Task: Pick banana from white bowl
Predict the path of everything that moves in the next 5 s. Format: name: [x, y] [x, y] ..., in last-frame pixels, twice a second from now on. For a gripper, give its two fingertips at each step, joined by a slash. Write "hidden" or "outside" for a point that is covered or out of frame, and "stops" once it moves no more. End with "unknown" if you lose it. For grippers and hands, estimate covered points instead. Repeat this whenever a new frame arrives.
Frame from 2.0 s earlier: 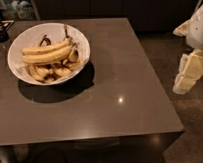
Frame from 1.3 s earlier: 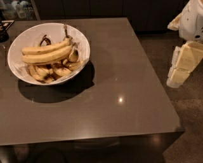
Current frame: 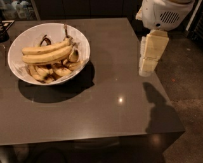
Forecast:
robot gripper: [145, 74]/[137, 18] [127, 74]/[113, 16] [115, 74]/[97, 16] [106, 73]/[86, 18] [96, 71]/[75, 20] [88, 70]/[67, 21] [84, 68]/[64, 21] [80, 68]/[60, 22] [76, 69]/[57, 24] [72, 71]/[53, 27] [69, 71]/[51, 29]

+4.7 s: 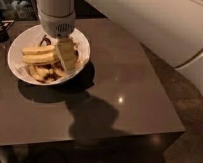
robot gripper: [71, 72]/[52, 28] [68, 71]/[51, 29] [65, 69]/[49, 31] [64, 67]/[50, 34] [64, 66]/[51, 36] [65, 66]/[52, 38] [66, 67]/[54, 40] [66, 69]/[55, 43] [65, 67]/[56, 47] [63, 64]/[58, 51] [64, 62]/[60, 49]

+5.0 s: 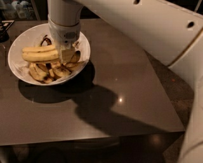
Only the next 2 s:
yellow banana: [49, 55] [50, 52] [51, 50] [53, 50] [56, 54]
robot gripper: [64, 62]/[60, 49] [68, 61]/[63, 44] [70, 60]/[65, 42] [73, 61]/[68, 41] [77, 65]/[72, 45]

